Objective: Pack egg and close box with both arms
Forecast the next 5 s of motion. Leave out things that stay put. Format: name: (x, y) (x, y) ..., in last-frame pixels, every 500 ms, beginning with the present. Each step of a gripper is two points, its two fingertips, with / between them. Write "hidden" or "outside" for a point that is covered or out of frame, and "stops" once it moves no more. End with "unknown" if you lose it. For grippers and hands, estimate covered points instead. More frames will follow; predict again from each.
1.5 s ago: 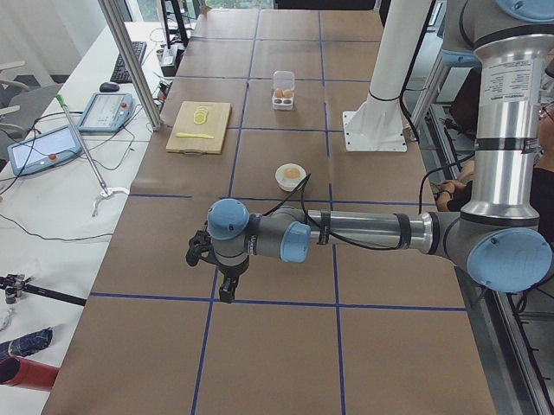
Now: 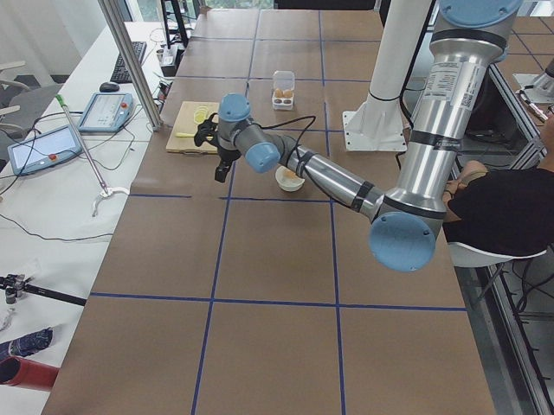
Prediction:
brown egg: (292, 173) (292, 173) (292, 173) (292, 173) (292, 173) (290, 174) (289, 175) (289, 176) (287, 168) (279, 145) (271, 122)
left gripper: (217, 180)/(222, 182) (243, 179)/(248, 180) (269, 179)/(273, 178) (289, 179)/(293, 177) (293, 182)/(295, 178) (295, 182)/(297, 177) (297, 182)/(298, 176) (296, 182)/(297, 176) (293, 174)/(294, 168) (285, 151)/(287, 146) (278, 129)/(280, 124)

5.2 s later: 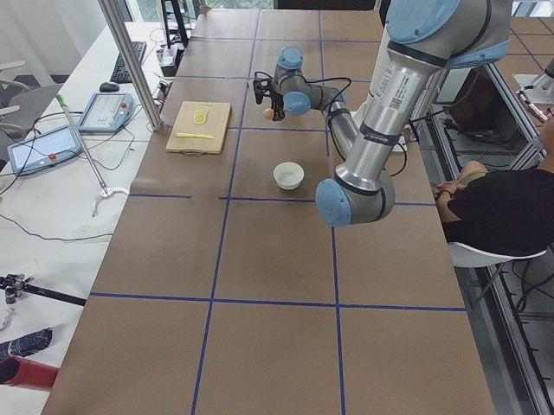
brown egg: (268, 113) (274, 105) (279, 96) (279, 97) hidden hidden (277, 99) (277, 99) (277, 99) hidden hidden
left gripper: (275, 120)/(277, 115) (280, 111)/(281, 106) (285, 102)/(285, 97) (286, 102)/(286, 97) (280, 105)/(280, 100) (269, 108)/(271, 104) (242, 108)/(245, 106) (234, 112)/(237, 111) (226, 118)/(229, 117) (220, 143)/(223, 144) (204, 178)/(210, 181)
right gripper: outside outside outside outside outside (263, 26)/(266, 25) (275, 52)/(279, 52) (278, 68)/(282, 68) (281, 82)/(285, 82) (274, 81)/(278, 81) (262, 59)/(266, 59)

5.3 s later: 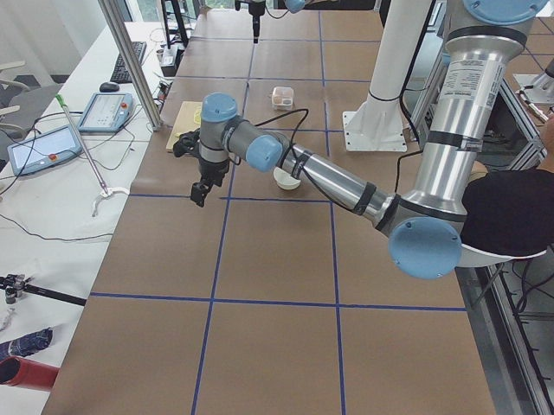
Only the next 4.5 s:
left gripper: (193, 202)/(202, 207) (199, 240)/(207, 243) (204, 277)/(212, 280) (209, 297)/(217, 300) (214, 303)/(222, 305) (219, 308)/(228, 311) stops

